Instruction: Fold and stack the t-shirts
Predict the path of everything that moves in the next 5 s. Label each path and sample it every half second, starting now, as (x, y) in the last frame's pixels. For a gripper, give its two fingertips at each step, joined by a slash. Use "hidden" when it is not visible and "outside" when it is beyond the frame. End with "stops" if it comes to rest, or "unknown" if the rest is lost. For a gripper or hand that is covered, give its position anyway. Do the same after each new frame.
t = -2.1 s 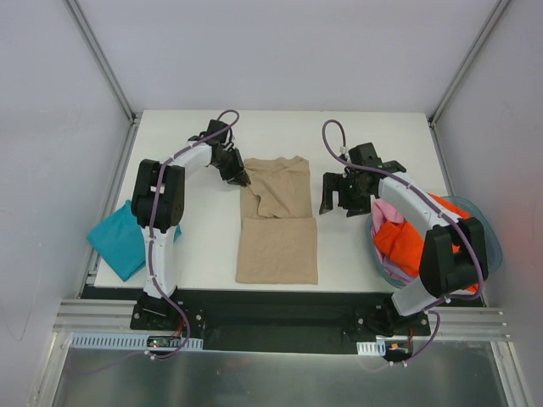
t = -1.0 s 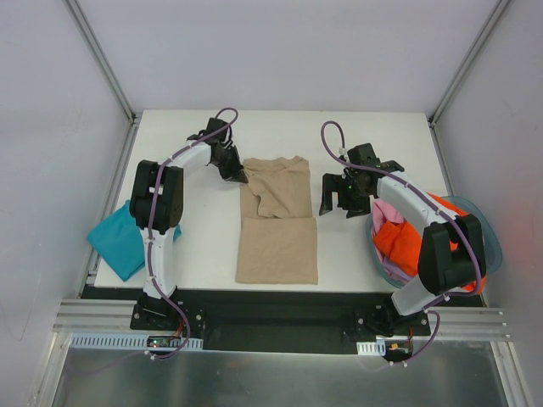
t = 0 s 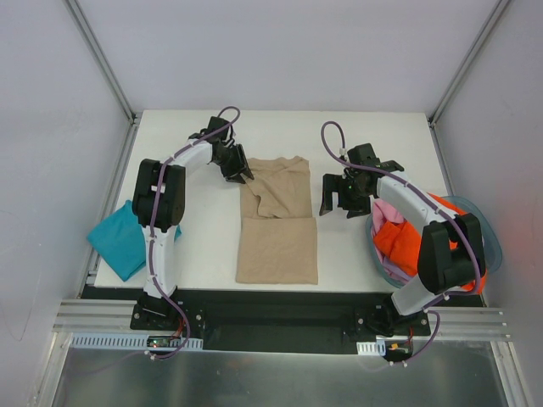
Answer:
robot's left gripper: (246, 181)/(254, 177) (250, 183)/(257, 181) (251, 183)/(252, 182) (248, 182)/(251, 181) (249, 182)/(250, 182) (246, 166)/(247, 166) (237, 173)/(240, 173) (224, 176)/(248, 171) (218, 254)/(246, 247) (233, 274)/(246, 268) (242, 274)/(244, 273)
robot's right gripper: (321, 213)/(347, 216) (321, 213)/(347, 216) (321, 214)/(347, 216) (321, 214)/(347, 216) (321, 214)/(347, 216) (321, 214)/(347, 216) (321, 214)/(347, 216) (325, 207)/(350, 208) (312, 260)/(336, 256) (308, 274)/(329, 271) (309, 274)/(318, 273)

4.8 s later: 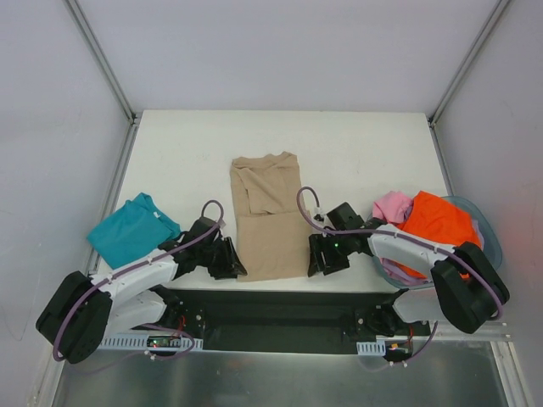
tan t-shirt: (273, 218) (273, 218) (276, 222) (277, 208) (277, 200) (275, 198) (273, 197) (273, 196) (275, 194) (277, 191) (277, 190)
robot's left gripper: (239, 275)/(246, 272) (245, 274)/(246, 274) (249, 269)/(249, 269) (249, 225)/(249, 225) (242, 194)/(243, 194) (240, 181)/(240, 180) (226, 179)/(249, 166) (239, 172)/(259, 159) (251, 175)/(269, 161) (242, 171)/(262, 157) (202, 196)/(225, 184)
robot's right gripper: (308, 275)/(323, 273) (313, 273)/(313, 273) (316, 278)/(316, 278) (319, 226)/(319, 226) (316, 190)/(317, 190) (314, 178)/(314, 178) (299, 165)/(318, 173) (286, 165)/(305, 170) (276, 160)/(293, 169) (288, 158)/(309, 164) (339, 182)/(366, 186)

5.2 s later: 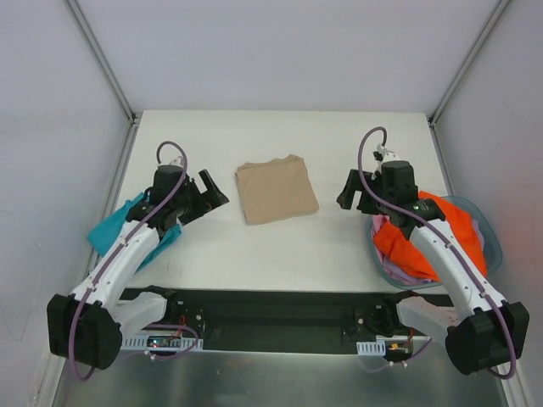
tan t-shirt: (277, 190) (277, 190) (277, 190) (267, 198) (225, 222) (185, 240) (159, 235) (132, 230) (126, 234) (126, 235) (125, 227)
robot's left gripper: (203, 212)/(227, 199) (220, 206)/(241, 195) (241, 200)/(251, 195) (243, 200)/(244, 200) (190, 225)/(191, 226) (155, 226)/(156, 226) (125, 214)/(125, 215) (112, 200)/(113, 201) (110, 206)/(111, 207) (99, 201)/(100, 202) (87, 177)/(103, 205)
robot's right gripper: (338, 199)/(365, 203) (342, 206)/(370, 209) (351, 206)/(380, 210) (357, 205)/(387, 209) (357, 205)/(387, 209) (358, 204)/(388, 208) (358, 204)/(388, 208) (359, 203)/(389, 208) (360, 203)/(390, 208) (362, 203)/(392, 208) (365, 204)/(395, 209)

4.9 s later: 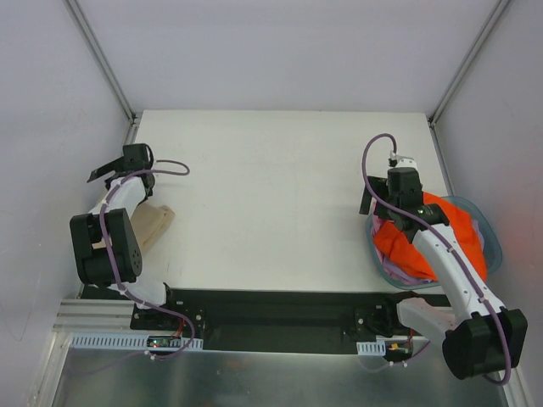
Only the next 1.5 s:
robot's left gripper: (88, 179)/(104, 207) (123, 124)/(152, 144) (216, 177)/(244, 177) (204, 207)/(231, 203)
robot's right gripper: (365, 204)/(395, 209) (363, 205)/(393, 210) (355, 207)/(384, 212) (354, 204)/(382, 211)

